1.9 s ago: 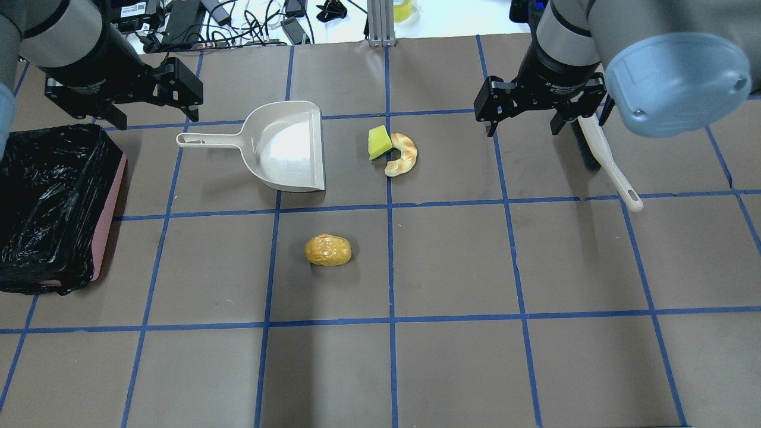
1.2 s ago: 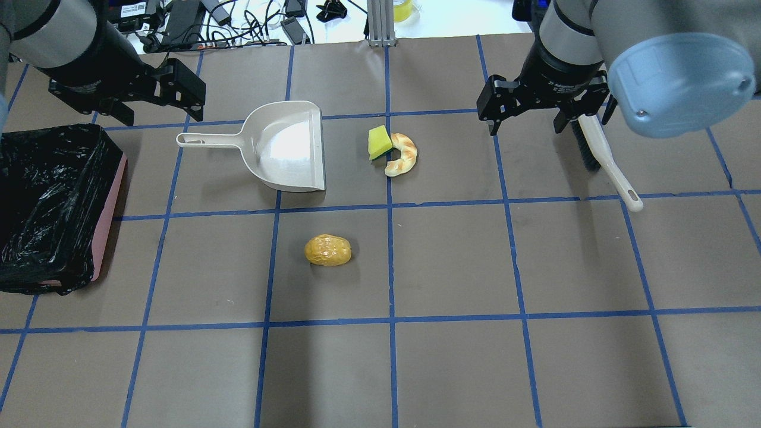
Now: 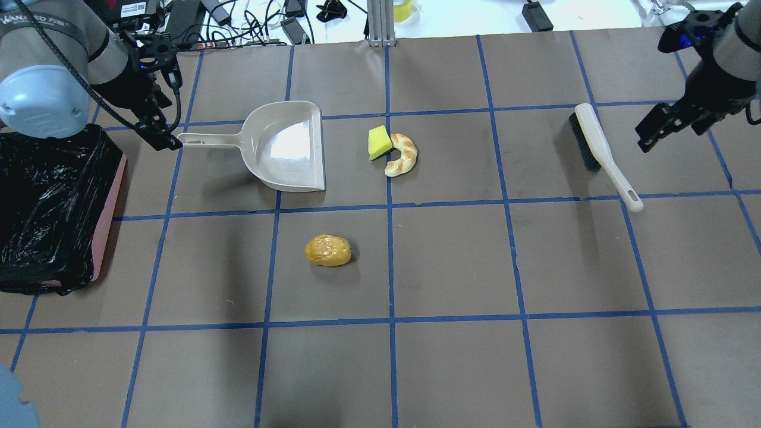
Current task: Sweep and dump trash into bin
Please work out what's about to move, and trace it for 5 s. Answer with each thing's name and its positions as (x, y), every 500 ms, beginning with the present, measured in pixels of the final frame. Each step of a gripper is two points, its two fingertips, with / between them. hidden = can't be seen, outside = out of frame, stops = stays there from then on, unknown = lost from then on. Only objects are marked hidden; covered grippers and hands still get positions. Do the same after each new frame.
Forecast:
white brush with black bristles: (599, 150) (599, 150) (599, 150) (599, 150) (599, 150) (599, 150) (586, 141) (573, 133) (547, 129) (508, 131) (470, 133)
robot's left gripper: (167, 111)/(178, 149) (187, 107)/(188, 145) (199, 121)/(200, 156) (205, 116)/(207, 149) (201, 129)/(205, 161) (200, 131)/(203, 163) (201, 134)/(205, 162) (202, 141)/(204, 154) (208, 141)/(209, 153) (216, 145)/(217, 157) (214, 148)/(215, 161)
robot's right gripper: (640, 147)/(691, 132) (640, 164)/(684, 149) (618, 171)/(662, 163) (601, 182)/(641, 176) (603, 187)/(633, 183) (604, 196)/(627, 193) (610, 199)/(623, 197) (607, 187)/(620, 185) (539, 174)/(552, 173) (488, 177)/(501, 177) (452, 182)/(465, 182)

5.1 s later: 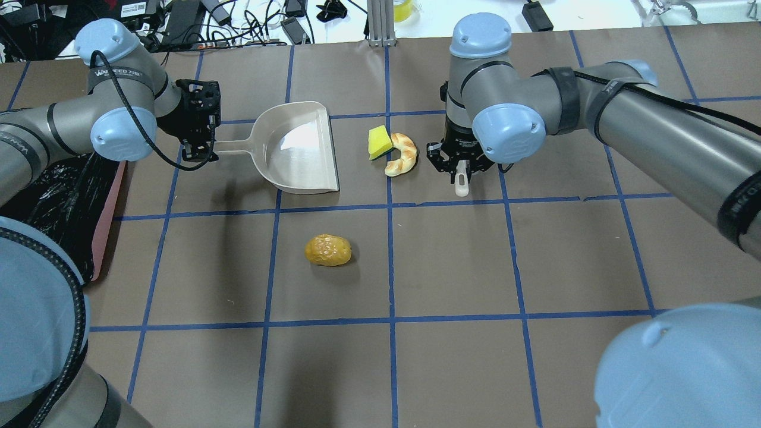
beige dustpan: (287, 147) (290, 147) (293, 149) (296, 150) (296, 150) (296, 150) (290, 150) (279, 162) (260, 197) (243, 229) (247, 238)
white brush with black bristles: (459, 133) (424, 141) (400, 148) (378, 152) (330, 148) (310, 152) (326, 131) (341, 134) (356, 188) (367, 237) (352, 248)
yellow-green sponge: (379, 143) (377, 142) (368, 141) (353, 140) (304, 145) hidden hidden (273, 179) (252, 213) (234, 245) (239, 256)
croissant: (402, 155) (398, 155) (391, 155) hidden hidden hidden hidden (294, 176) (274, 211) (257, 244) (263, 253)
robot's left gripper: (215, 148)/(215, 161) (217, 146)/(217, 159) (222, 149)/(222, 161) (225, 150)/(225, 162) (226, 150)/(226, 163) (226, 149)/(226, 162) (221, 144)/(221, 157) (203, 148)/(201, 161) (177, 172)/(173, 185) (166, 211)/(161, 225) (169, 221)/(165, 236)
robot's right gripper: (444, 184)/(456, 184) (417, 190)/(429, 191) (394, 199)/(405, 200) (358, 199)/(369, 202) (317, 194)/(328, 197) (287, 199)/(298, 204) (299, 190)/(311, 194) (339, 177)/(352, 180) (357, 234)/(370, 238) (349, 290)/(362, 293) (337, 302)/(350, 304)

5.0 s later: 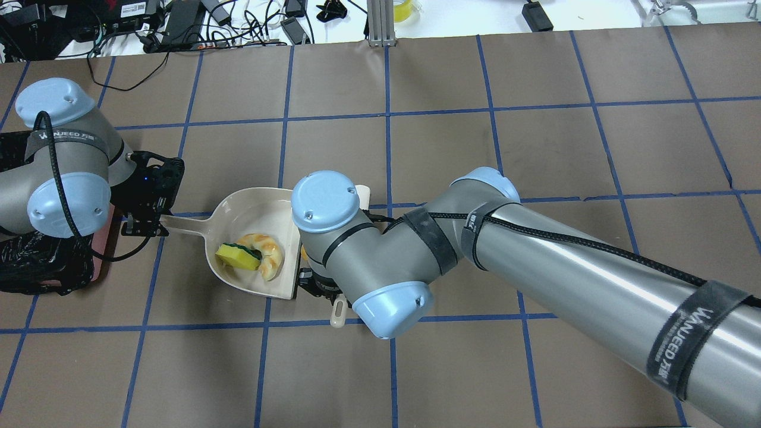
beige dustpan: (247, 238) (247, 237) (247, 236) (246, 234) (251, 217) (202, 187) (142, 155) (84, 138) (29, 154) (1, 188) (0, 223)
white brush with black bristles: (352, 248) (325, 239) (296, 225) (297, 218) (331, 194) (407, 163) (491, 130) (558, 113) (591, 128) (605, 135) (604, 138)
yellow-green sponge: (239, 256) (235, 255) (232, 253) (232, 249) (240, 233) (194, 208) (137, 182) (78, 169) (18, 186) hidden hidden
croissant: (263, 253) (252, 255) (248, 258) (250, 256) (258, 236) (214, 207) (159, 176) (102, 160) (39, 173) hidden hidden
yellow-brown potato: (319, 250) (287, 245) hidden hidden (284, 220) (234, 189) (174, 151) (112, 129) (44, 140) (0, 171) hidden
robot's left gripper: (169, 221)/(165, 236) (170, 220)/(165, 234) (170, 217)/(165, 232) (169, 214)/(165, 229) (173, 204)/(170, 219) (158, 190)/(157, 205) (82, 164)/(83, 179) outside outside outside outside
robot's right gripper: (337, 302)/(350, 304) (310, 291)/(323, 293) (271, 274)/(283, 277) (276, 268)/(290, 271) (308, 253)/(321, 255) (393, 208)/(408, 209) (478, 171)/(494, 171) (572, 168)/(587, 167) (603, 180)/(616, 179) (612, 184)/(625, 184) (611, 186)/(624, 186)

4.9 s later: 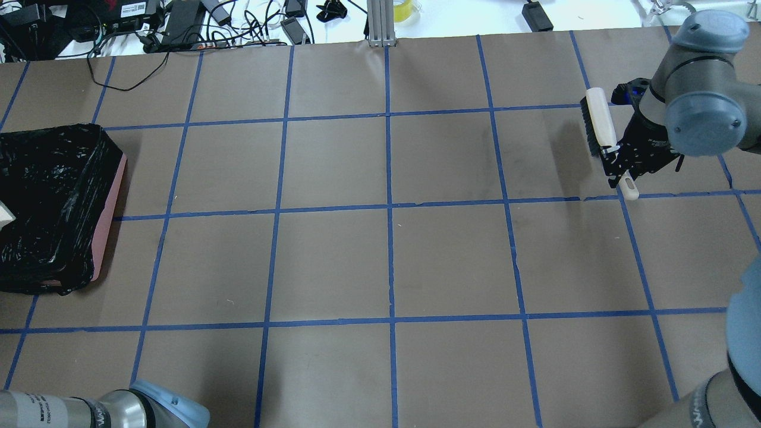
beige dustpan: (0, 214) (0, 246) hidden hidden hidden (2, 181) (85, 124) (184, 104) (240, 107) (251, 116) (260, 135)
robot's left gripper: outside outside outside outside outside outside outside (97, 91)/(94, 107) (162, 105)/(161, 118) (179, 121)/(179, 134) (189, 132)/(188, 145)
robot's right gripper: (611, 186)/(624, 185) (610, 188)/(623, 187) (607, 192)/(619, 191) (606, 193)/(618, 193) (606, 193)/(618, 193) (606, 194)/(618, 194) (605, 196)/(617, 195) (605, 194)/(620, 194) (598, 190)/(631, 189) (603, 173)/(650, 172) (607, 151)/(660, 149)

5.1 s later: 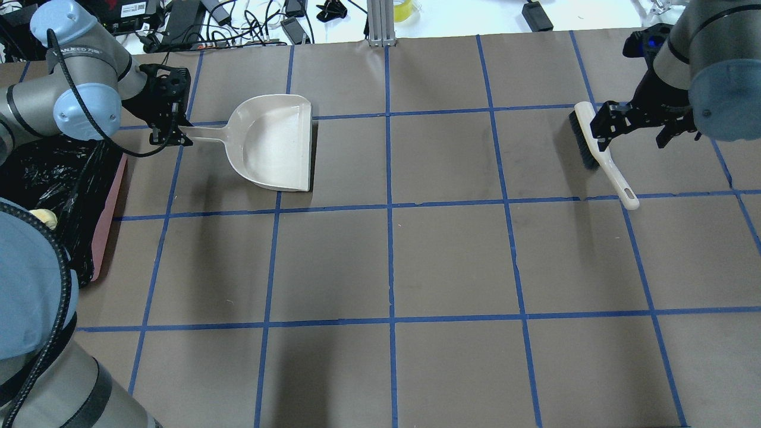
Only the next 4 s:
robot's left gripper: (192, 133)/(190, 146) (197, 142)/(195, 155) (190, 121)/(185, 155) (198, 97)/(203, 135) (187, 80)/(221, 109) (143, 91)/(201, 99) (145, 125)/(206, 120) (150, 144)/(210, 138) (151, 152)/(210, 142)
robot's right gripper: (595, 146)/(650, 144) (534, 138)/(590, 134) (531, 143)/(589, 138) (536, 154)/(598, 149) (522, 157)/(585, 156) (533, 159)/(596, 156) stops

